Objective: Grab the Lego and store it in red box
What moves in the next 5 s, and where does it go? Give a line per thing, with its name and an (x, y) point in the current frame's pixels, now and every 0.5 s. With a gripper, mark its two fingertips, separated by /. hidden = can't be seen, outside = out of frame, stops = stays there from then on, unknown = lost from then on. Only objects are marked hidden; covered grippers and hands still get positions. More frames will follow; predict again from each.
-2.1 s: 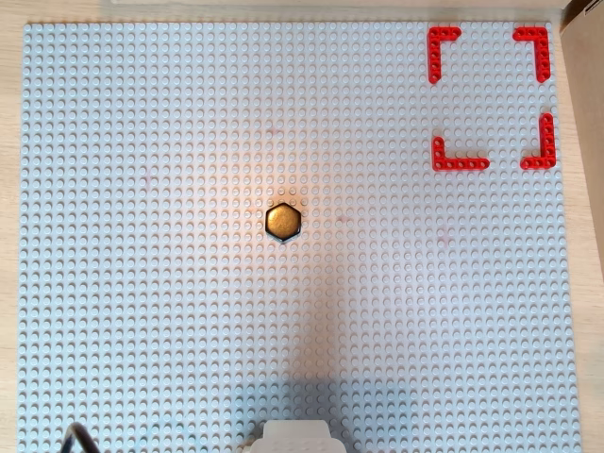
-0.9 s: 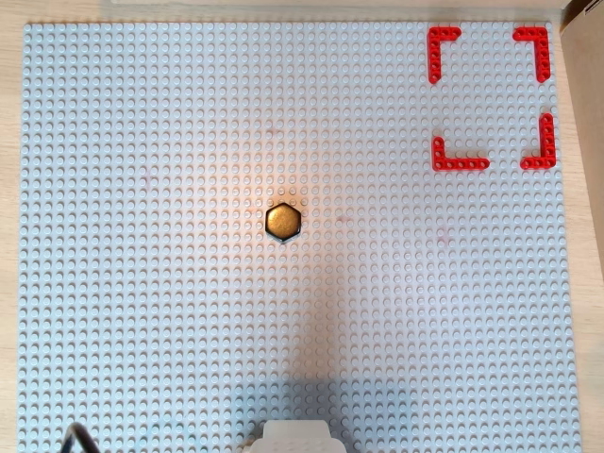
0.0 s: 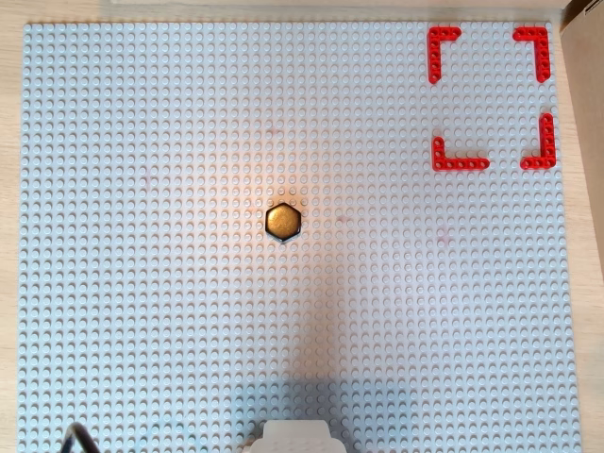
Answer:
white robot gripper: outside outside outside (248, 420)/(265, 424) (246, 349)/(265, 350) (247, 284)/(271, 279) (249, 253)/(283, 244) (250, 230)/(294, 217) (244, 237)/(297, 222) (244, 235)/(298, 219) (246, 231)/(300, 217)

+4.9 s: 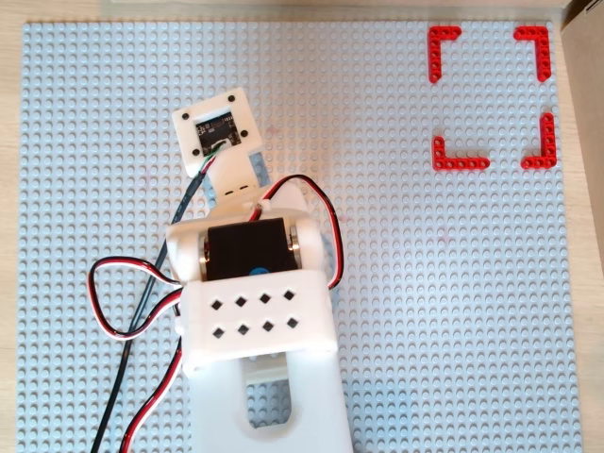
white robot gripper: (245, 232)/(299, 217) (247, 228)/(301, 214) (244, 228)/(298, 214) (274, 228)/(327, 219) (251, 232)/(305, 218) (242, 231)/(294, 216) (245, 233)/(290, 221) (259, 224)/(293, 215) (290, 183)/(328, 179) (362, 147)/(405, 150) (472, 137)/(514, 148)

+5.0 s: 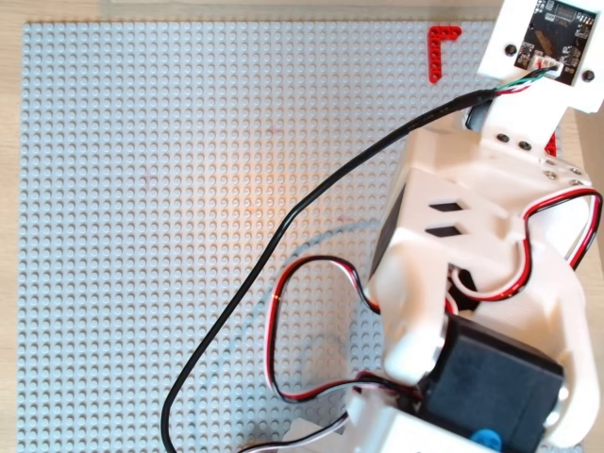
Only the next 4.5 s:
white robot gripper: (472, 137)/(514, 148) (478, 122)/(517, 134) (484, 108)/(520, 121) (478, 97)/(523, 116) (489, 93)/(538, 112) (487, 83)/(551, 108) (302, 219)/(392, 236) outside outside outside

